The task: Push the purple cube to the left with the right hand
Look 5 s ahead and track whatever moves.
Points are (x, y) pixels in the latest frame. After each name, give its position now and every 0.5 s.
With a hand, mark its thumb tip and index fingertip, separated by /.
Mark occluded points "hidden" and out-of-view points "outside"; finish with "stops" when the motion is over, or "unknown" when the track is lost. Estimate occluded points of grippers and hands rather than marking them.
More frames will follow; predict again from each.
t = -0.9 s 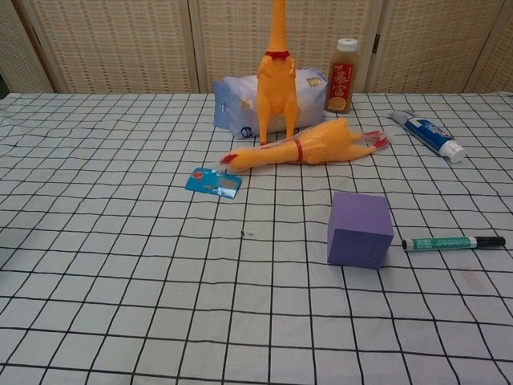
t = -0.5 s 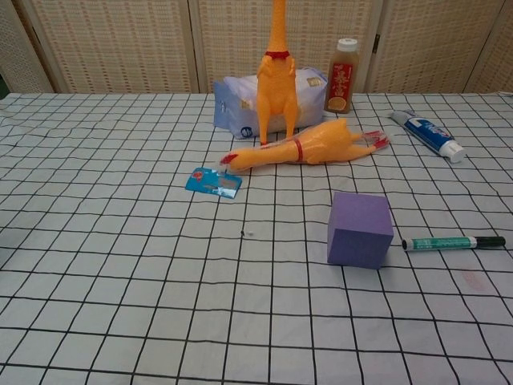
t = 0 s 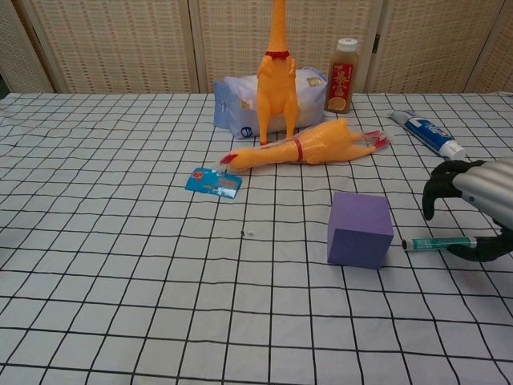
purple cube: (360, 230) (360, 230) (360, 230) (360, 230) (360, 230) (360, 230) (344, 232) (318, 236) (305, 234) (256, 235) (211, 235)
green marker with black cap: (454, 243) (455, 244) (458, 247) (469, 248) (466, 231) (447, 224) (419, 229) (390, 237) (379, 237) (330, 235) (286, 230)
right robot hand: (447, 249)/(428, 219) (440, 253)/(429, 232) (438, 257)/(433, 241) (448, 256)/(446, 240) (445, 238)/(445, 221) (424, 232)/(423, 216) (394, 237)/(392, 222) (370, 246)/(367, 230) (358, 247)/(356, 231) (313, 245)/(310, 230) (271, 241)/(268, 225)

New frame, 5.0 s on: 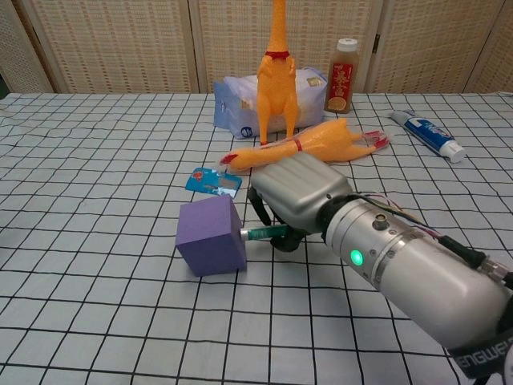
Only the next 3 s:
purple cube: (211, 235) (171, 243) (141, 245) (111, 249) stops
green marker with black cap: (286, 230) (246, 241) (216, 243) (188, 249) (259, 226) (378, 224) (382, 225)
right robot hand: (271, 241)/(268, 225) (232, 252)/(229, 236) (202, 253)/(200, 238) (174, 259)/(171, 244) (244, 236)/(241, 220) (371, 238)/(360, 210) (424, 258)/(376, 180)

